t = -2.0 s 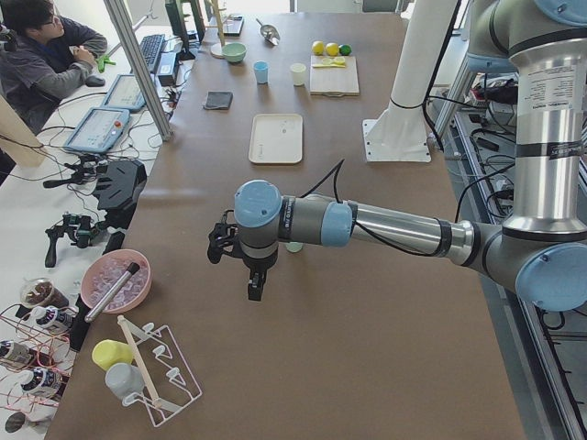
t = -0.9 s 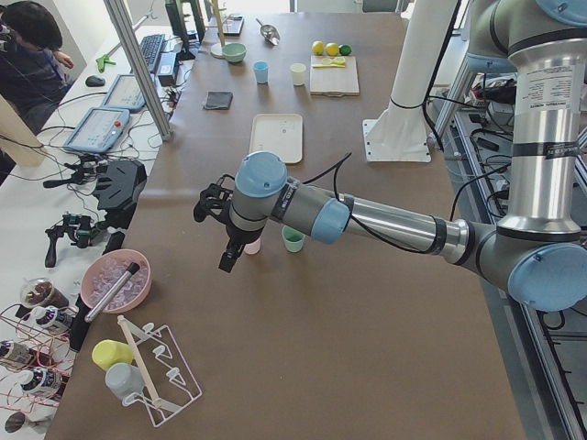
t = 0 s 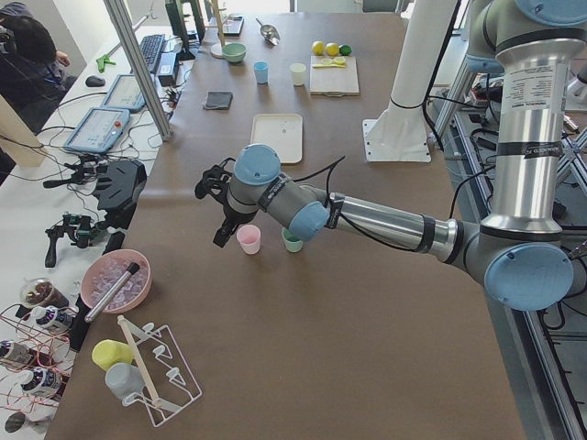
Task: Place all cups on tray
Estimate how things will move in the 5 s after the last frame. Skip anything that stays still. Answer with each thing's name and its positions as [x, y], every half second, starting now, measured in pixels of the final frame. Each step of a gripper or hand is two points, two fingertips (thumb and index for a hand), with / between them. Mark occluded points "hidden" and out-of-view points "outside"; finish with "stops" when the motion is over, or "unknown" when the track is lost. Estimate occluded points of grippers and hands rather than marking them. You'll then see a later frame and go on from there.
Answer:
pink cup: [249, 239] [249, 239] [249, 239] [249, 239] hidden hidden hidden [260, 131] [269, 134] [279, 138] [286, 140]
human hand on the right: [62, 60]/[69, 64] [66, 62]/[73, 67] [70, 64]/[77, 69] [74, 65]/[80, 71] [75, 67]/[82, 71] [77, 68]/[83, 71] [77, 68]/[83, 71] [77, 68]/[83, 71] outside outside outside
robot's left gripper: [222, 242]/[241, 217] [231, 239]/[244, 215] [230, 246]/[243, 224] [238, 246]/[245, 235] [244, 248]/[248, 242] [238, 219]/[238, 218] [230, 172]/[230, 171] [258, 138]/[258, 138] [282, 141]/[283, 141] [285, 143]/[285, 137] [275, 131]/[277, 114]
robot's right gripper: outside [282, 15]/[283, 9] [280, 22]/[281, 15] [280, 23]/[281, 16] [280, 23]/[281, 16] [280, 26]/[283, 20] [284, 39]/[288, 33] [290, 52]/[294, 45] [293, 57]/[296, 50] [295, 60]/[298, 53] [296, 64]/[299, 56]

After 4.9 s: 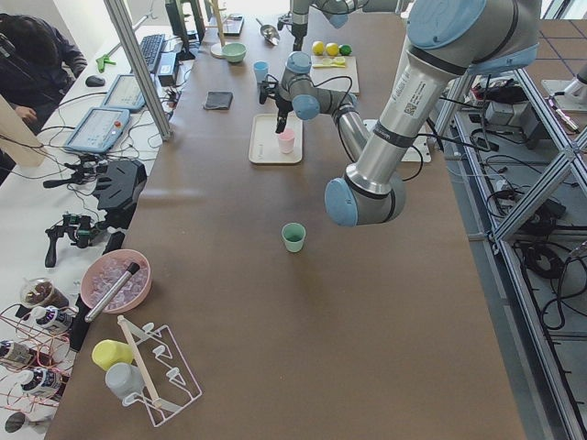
pale yellow cup: hidden hidden hidden hidden [284, 87] [287, 95] [291, 108] [292, 116] stops
human hand on the left: [30, 110]/[36, 116] [39, 106]/[45, 112] [48, 102]/[54, 108] outside outside outside outside outside outside outside outside
robot's left gripper: [277, 133]/[279, 117] [270, 129]/[273, 111] [265, 130]/[268, 111] [257, 151]/[264, 133] [265, 199]/[275, 179] [275, 246]/[287, 225] [278, 255]/[290, 234] [279, 255]/[290, 233] [279, 254]/[290, 232] [280, 252]/[287, 229] [285, 256]/[289, 235]
robot's right gripper: [296, 63]/[298, 55] [298, 68]/[300, 60] [299, 70]/[299, 69] [291, 73]/[292, 72] [285, 79]/[285, 78] [287, 92]/[287, 91] [293, 104]/[294, 103] [293, 111]/[293, 110] [290, 113]/[293, 108] [280, 99]/[286, 91] [269, 73]/[275, 65]

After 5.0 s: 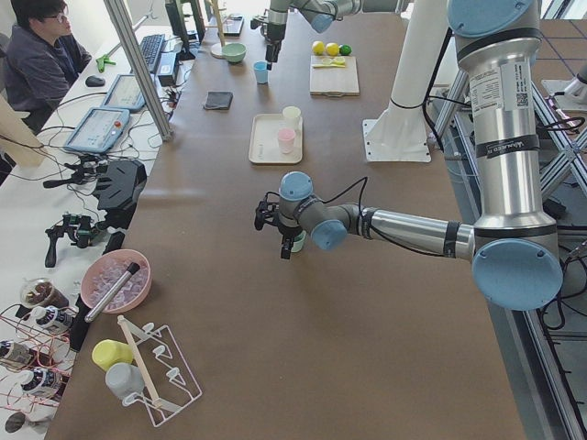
green cup: [293, 237] [293, 235] [290, 228] [271, 187] [252, 146] [255, 143] [259, 142] [264, 142] stops
human hand on the left: outside outside [70, 82]/[72, 87] outside outside outside outside outside outside [75, 67]/[78, 74] [74, 55]/[79, 61]
robot's left gripper: [285, 256]/[289, 235] [290, 254]/[292, 239] [289, 235]/[289, 235] [264, 192]/[264, 191] [248, 150]/[248, 150] [257, 142]/[257, 141] [263, 145]/[263, 145] [258, 139]/[260, 129] [251, 135]/[255, 116] [250, 138]/[255, 120] [247, 144]/[252, 126]
robot's right gripper: [269, 72]/[274, 64] [267, 55]/[271, 48] [268, 48]/[270, 40] [266, 47]/[267, 38] [263, 45]/[265, 35] [262, 46]/[264, 36] [261, 47]/[263, 38] [259, 55]/[262, 46] [262, 64]/[264, 55] [262, 68]/[263, 65] [259, 65]/[259, 65]

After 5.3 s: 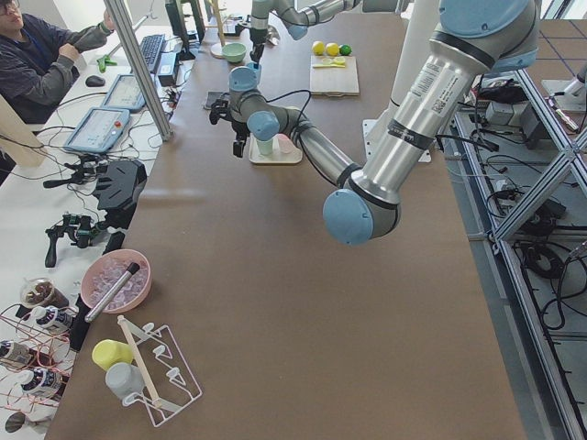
blue cup: [254, 74] [258, 89] [263, 103] [266, 114] stops
human hand on the left: [73, 48]/[79, 53] [76, 53]/[83, 59] [79, 58]/[86, 64] [82, 61]/[89, 68] [82, 61]/[89, 68] [82, 61]/[89, 68] [82, 61]/[89, 68] [82, 61]/[89, 68] [82, 60]/[89, 67] [81, 59]/[88, 66] [68, 38]/[76, 41]
human hand on the right: [106, 15]/[112, 11] [96, 32]/[101, 32] [86, 50]/[90, 54] [79, 62]/[82, 69] [79, 62]/[82, 69] [79, 62]/[82, 69] [78, 62]/[81, 68] [78, 61]/[81, 68] [77, 59]/[77, 64] [75, 55]/[73, 59] [64, 37]/[65, 36]
robot's left gripper: [240, 158]/[247, 139] [230, 184]/[240, 164] [230, 188]/[240, 167] [230, 188]/[240, 168] [233, 192]/[243, 172] [236, 234]/[247, 209] [259, 291]/[262, 260] [273, 311]/[274, 278] [275, 318]/[277, 285] [279, 321]/[281, 287] [280, 321]/[282, 288]
robot's right gripper: [256, 69]/[256, 69] [260, 91]/[261, 90] [269, 104]/[269, 104] [268, 108]/[270, 104] [259, 100]/[266, 91] [256, 68]/[261, 59] [264, 37]/[265, 27] [281, 20]/[280, 10] [295, 15]/[295, 5] stops

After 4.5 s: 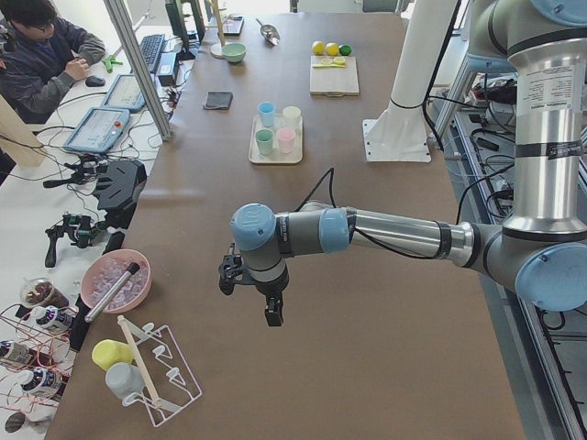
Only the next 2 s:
human hand on the left: [82, 60]/[89, 67] [69, 39]/[76, 42] [56, 20]/[64, 18] [49, 23]/[52, 9] [49, 23]/[52, 9]
human hand on the right: [75, 56]/[73, 60] [65, 38]/[65, 37] [55, 22]/[58, 16] outside outside

